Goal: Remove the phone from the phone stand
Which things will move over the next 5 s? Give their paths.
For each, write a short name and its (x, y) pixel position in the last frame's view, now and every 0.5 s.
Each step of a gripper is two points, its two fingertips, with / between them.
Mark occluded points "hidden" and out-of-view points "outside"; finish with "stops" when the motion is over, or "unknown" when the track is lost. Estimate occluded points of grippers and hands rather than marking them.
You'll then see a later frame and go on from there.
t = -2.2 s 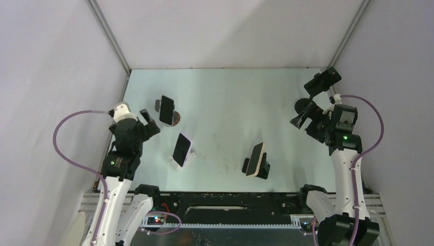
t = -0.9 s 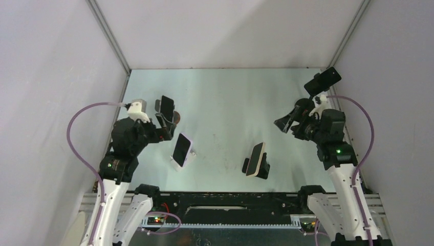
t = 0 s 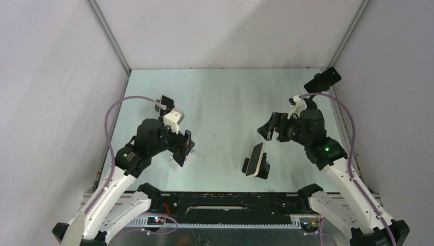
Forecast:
phone in lilac case: (182, 149) (182, 149) (182, 149) (182, 149) (182, 149) (182, 149) (182, 149) (182, 148) (183, 142) (187, 127) (200, 108)
robot's left gripper: (177, 134)/(194, 143) (175, 132)/(192, 143) (179, 128)/(195, 141) (181, 128)/(196, 140) (181, 132)/(196, 143) (181, 136)/(196, 147) (183, 138)/(196, 147) (183, 138)/(195, 147) (182, 130)/(194, 140) (184, 113)/(198, 121) (199, 95)/(214, 98)
robot's right gripper: (258, 129)/(275, 129) (258, 130)/(275, 129) (258, 131)/(275, 129) (258, 131)/(275, 129) (258, 132)/(275, 130) (258, 133)/(275, 130) (258, 133)/(275, 130) (257, 133)/(274, 131) (258, 133)/(275, 131) (262, 131)/(280, 131) (272, 131)/(290, 133)

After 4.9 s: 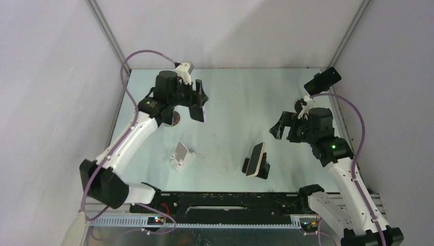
phone in lilac case: (197, 108) (209, 107) (213, 110) (213, 111) (213, 114) stops
robot's left gripper: (193, 95)/(208, 98) (207, 96)/(222, 97) (208, 103)/(222, 102) (208, 103)/(222, 102) (209, 106)/(222, 105) (208, 108)/(222, 106) (208, 108)/(222, 107) (207, 109)/(223, 108) (199, 93)/(218, 92) (173, 93)/(193, 93) (150, 105)/(172, 102)
robot's right gripper: (270, 130)/(288, 132) (273, 132)/(291, 136) (272, 134)/(289, 138) (272, 135)/(289, 139) (273, 136)/(290, 140) (272, 136)/(290, 140) (273, 136)/(290, 140) (272, 136)/(290, 140) (272, 136)/(290, 140) (272, 135)/(289, 139) (264, 132)/(280, 135)

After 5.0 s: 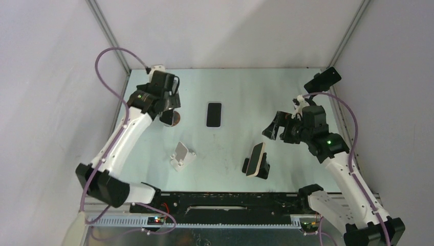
robot's left gripper: (150, 106)/(172, 102) (185, 107)/(205, 105) (233, 125)/(249, 123) (252, 137)/(265, 136) (252, 140)/(266, 140) (252, 145)/(266, 145) (254, 148)/(268, 148) (256, 151)/(269, 149) (258, 151)/(268, 150) (257, 151)/(268, 150) (258, 146)/(269, 146)
robot's right gripper: (264, 132)/(280, 135) (272, 131)/(288, 137) (281, 130)/(298, 137) stops

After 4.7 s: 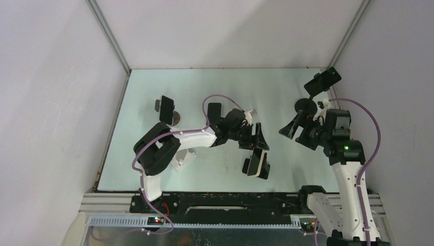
phone in cream case: (256, 160) (255, 153) (254, 146) (252, 139) (242, 133) (234, 123) (231, 118) (230, 119) (228, 120) stops
robot's left gripper: (258, 149)/(269, 149) (258, 143)/(269, 143) (248, 134)/(260, 133) (243, 127)/(254, 127) (233, 123)/(245, 121) (226, 114)/(239, 113) (225, 106)/(239, 106) (227, 106)/(240, 106) (224, 111)/(237, 110) stops

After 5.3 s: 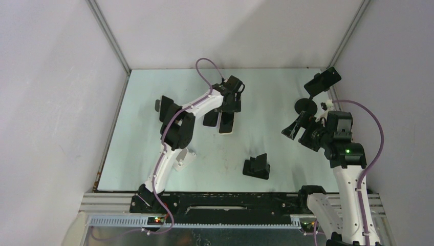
robot's left gripper: (221, 111)/(236, 111) (220, 111)/(236, 111) (226, 97)/(243, 97) (222, 94)/(239, 96) (191, 95)/(209, 95) (150, 119)/(169, 113) (142, 135)/(161, 128) (134, 141)/(153, 132) (130, 142)/(150, 133) (126, 142)/(146, 132) (126, 142)/(146, 132)
robot's right gripper: (283, 131)/(299, 139) (284, 131)/(299, 139) (287, 119)/(302, 127) (310, 94)/(328, 107) (301, 92)/(320, 103) (250, 92)/(268, 97) (211, 96)/(227, 99) (174, 103)/(189, 107) (162, 107)/(176, 113) (159, 108)/(173, 115) (158, 109)/(172, 117)

